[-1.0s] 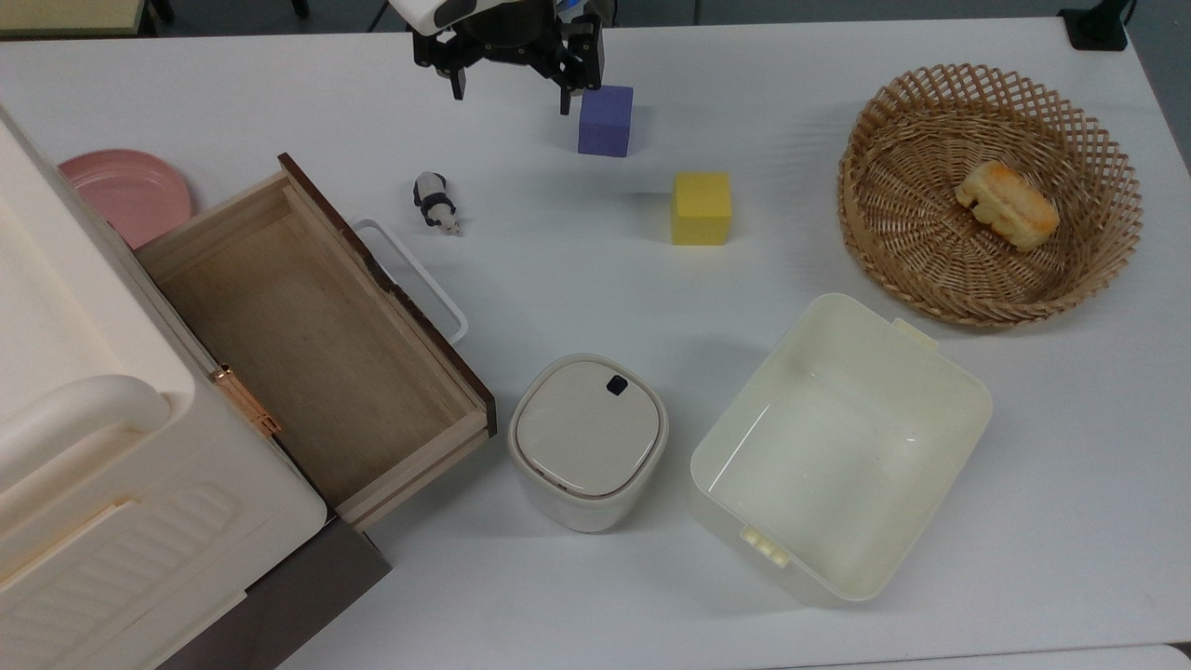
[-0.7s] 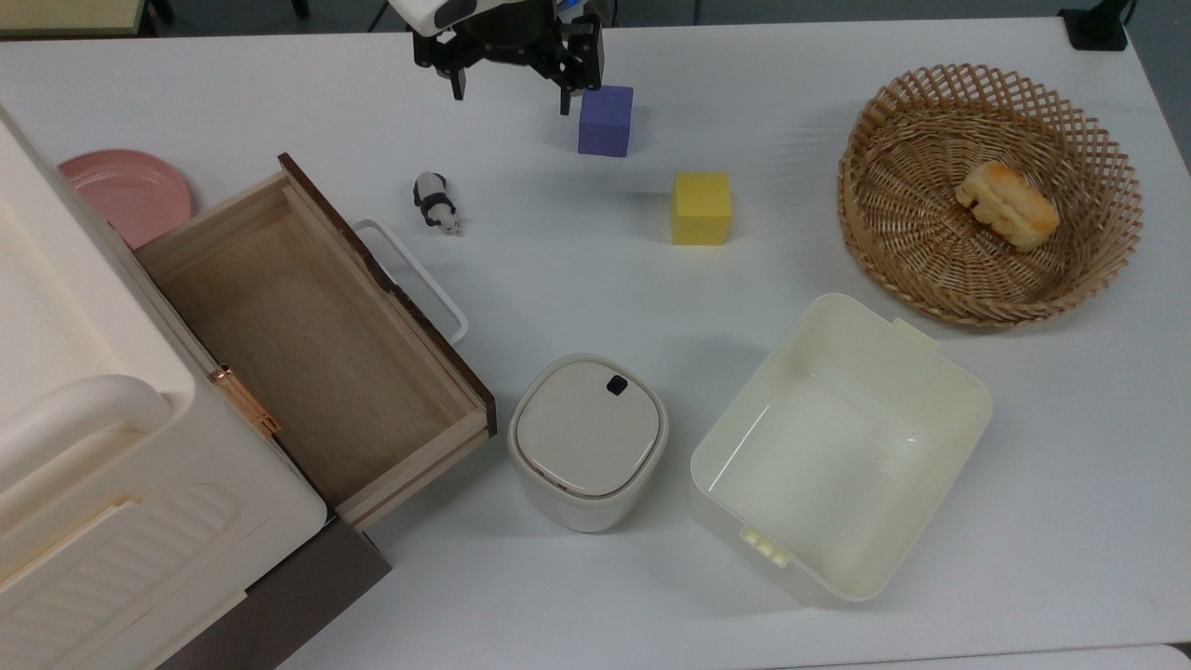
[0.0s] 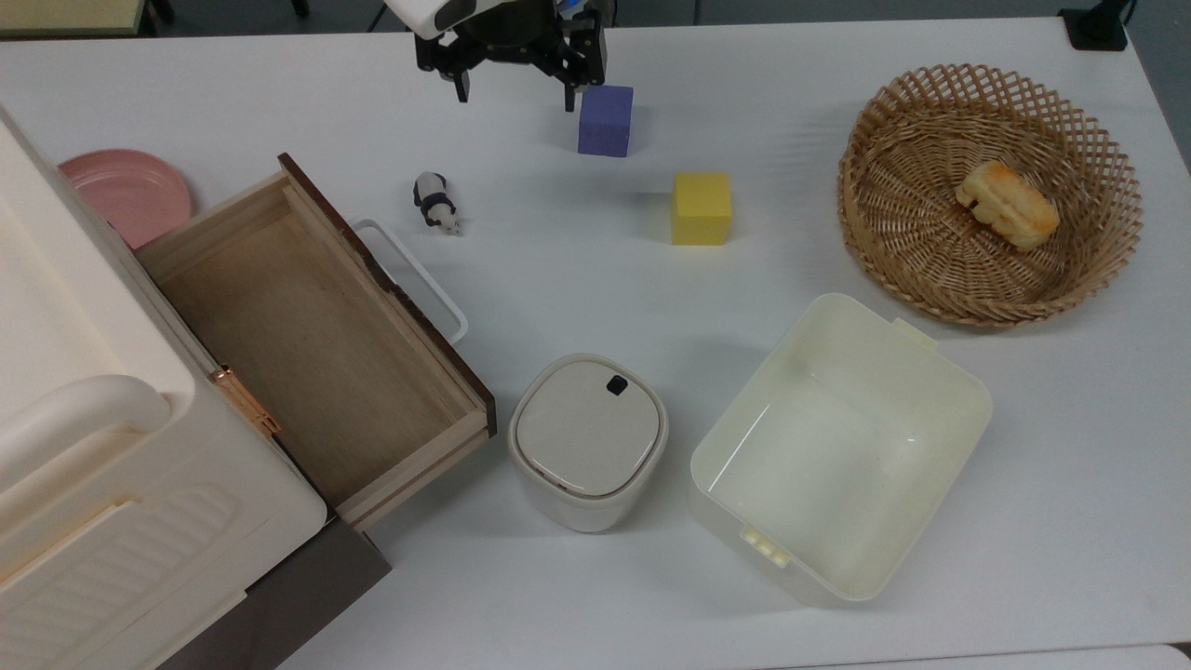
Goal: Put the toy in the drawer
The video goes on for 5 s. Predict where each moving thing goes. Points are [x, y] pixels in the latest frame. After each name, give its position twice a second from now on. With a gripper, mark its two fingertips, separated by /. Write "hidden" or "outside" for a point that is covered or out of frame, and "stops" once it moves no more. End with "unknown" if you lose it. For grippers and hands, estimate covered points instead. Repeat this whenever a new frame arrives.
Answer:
black and white panda toy: [435, 201] [435, 201] [435, 201] [435, 201] [435, 201] [435, 201] [435, 201] [435, 201] [433, 201] [424, 171] [390, 137]
gripper: [468, 95]/[565, 101] [459, 79]/[557, 75] [460, 83]/[558, 78] [468, 112]/[564, 107] [470, 107]/[566, 99] [443, 124]/[531, 107] [381, 179]/[462, 167] [385, 181]/[449, 168] [409, 192]/[438, 185] [396, 154]/[426, 144] [367, 109]/[404, 99]

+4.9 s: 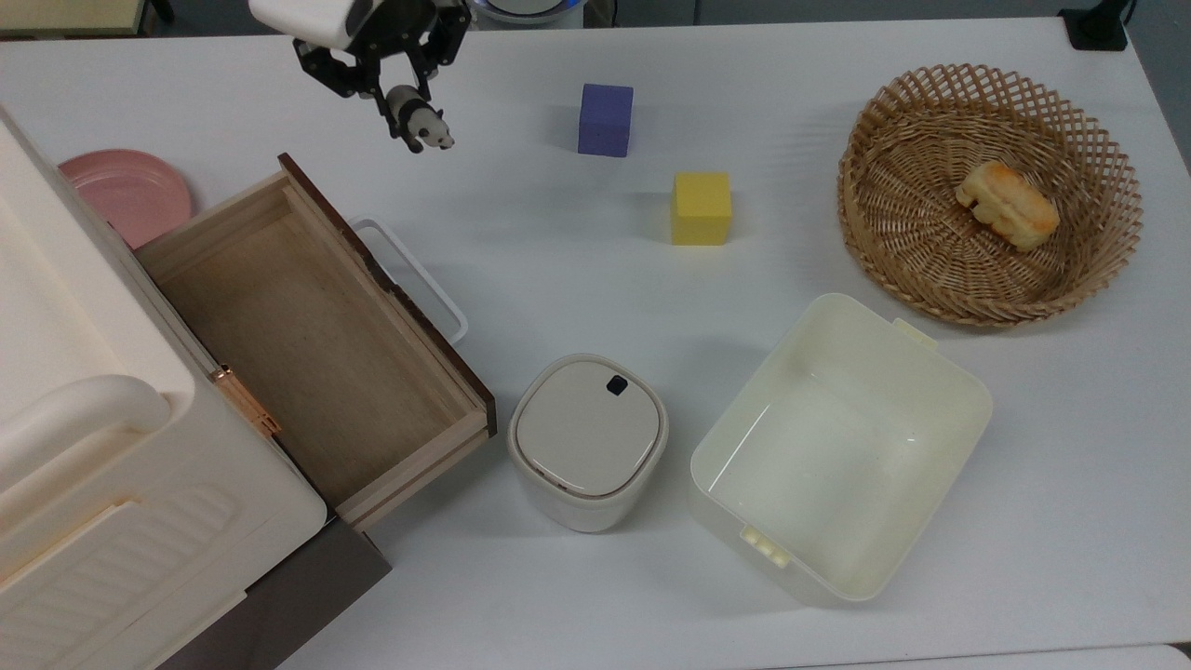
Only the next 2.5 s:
black and white panda toy: [417, 119] [324, 194] [277, 293] [294, 337] stops
gripper: [384, 107]/[420, 96] [272, 181]/[315, 176] [251, 280]/[292, 276] [266, 317]/[304, 312] [223, 296]/[314, 297] [298, 172]/[408, 184]

